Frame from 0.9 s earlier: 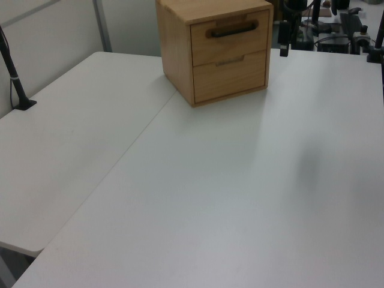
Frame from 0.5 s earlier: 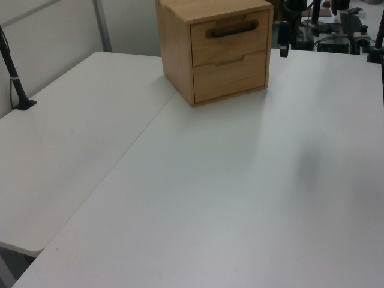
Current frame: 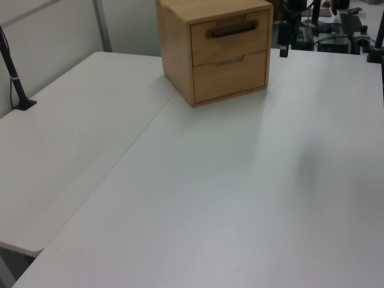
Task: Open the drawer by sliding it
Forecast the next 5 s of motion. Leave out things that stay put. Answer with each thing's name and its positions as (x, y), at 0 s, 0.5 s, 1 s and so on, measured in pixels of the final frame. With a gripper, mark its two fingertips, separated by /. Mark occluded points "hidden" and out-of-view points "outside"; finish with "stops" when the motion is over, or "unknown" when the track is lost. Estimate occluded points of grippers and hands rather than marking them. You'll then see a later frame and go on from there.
wooden drawer with black handle: (229, 37) (229, 37) (229, 37) (229, 37) (229, 37) (229, 37) (229, 37) (229, 37) (230, 38) (233, 42) (235, 46)
gripper: (292, 45)/(284, 57) (282, 35)/(279, 47) (257, 21)/(257, 37) (248, 11)/(252, 32) (238, 22)/(243, 40) (237, 26)/(240, 38) (236, 26)/(239, 35) (236, 30)/(238, 34) (236, 31)/(238, 34) (243, 37)/(245, 41) (249, 43)/(251, 47)

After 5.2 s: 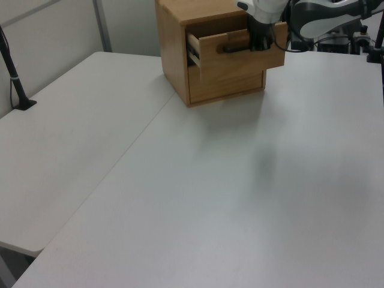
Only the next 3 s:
gripper: (251, 45)/(252, 49) (253, 49)/(254, 53) (250, 28)/(257, 48) (260, 32)/(265, 51) (285, 46)/(279, 60) (296, 41)/(288, 54) (296, 43)/(288, 55)

